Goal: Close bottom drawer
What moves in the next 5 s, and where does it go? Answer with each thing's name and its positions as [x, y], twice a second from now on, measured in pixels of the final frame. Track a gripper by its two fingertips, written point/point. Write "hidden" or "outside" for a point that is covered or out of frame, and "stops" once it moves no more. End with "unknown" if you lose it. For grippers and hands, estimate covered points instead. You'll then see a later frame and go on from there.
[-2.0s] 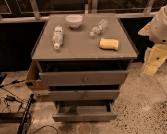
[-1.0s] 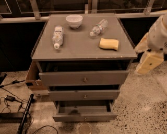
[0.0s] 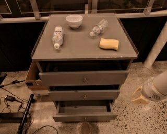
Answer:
robot gripper with yellow fingers: [132, 96]/[132, 101] [131, 98]/[131, 103] [128, 105]/[129, 109] [125, 112]/[125, 115] [122, 118]/[122, 121] [118, 123]/[119, 126] [115, 126]/[115, 129] [107, 127]/[108, 129] [104, 126]/[105, 129] [102, 126]/[102, 129] [101, 125]/[101, 128]

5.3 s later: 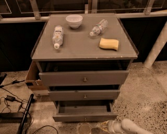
gray bottom drawer with brass knob: [85, 112] [85, 112] [85, 112] [85, 111] [85, 110] [85, 109] [85, 107] [85, 106] [85, 104] stops
robot gripper with yellow fingers: [100, 124]/[100, 127] [101, 124]/[100, 127] [101, 123]/[100, 127] [100, 120]/[100, 123] [99, 117]/[99, 120] [99, 114]/[98, 117] [98, 112]/[97, 115] [97, 109]/[96, 112] [97, 108]/[96, 110] [97, 109]/[96, 112] [99, 112]/[98, 115]

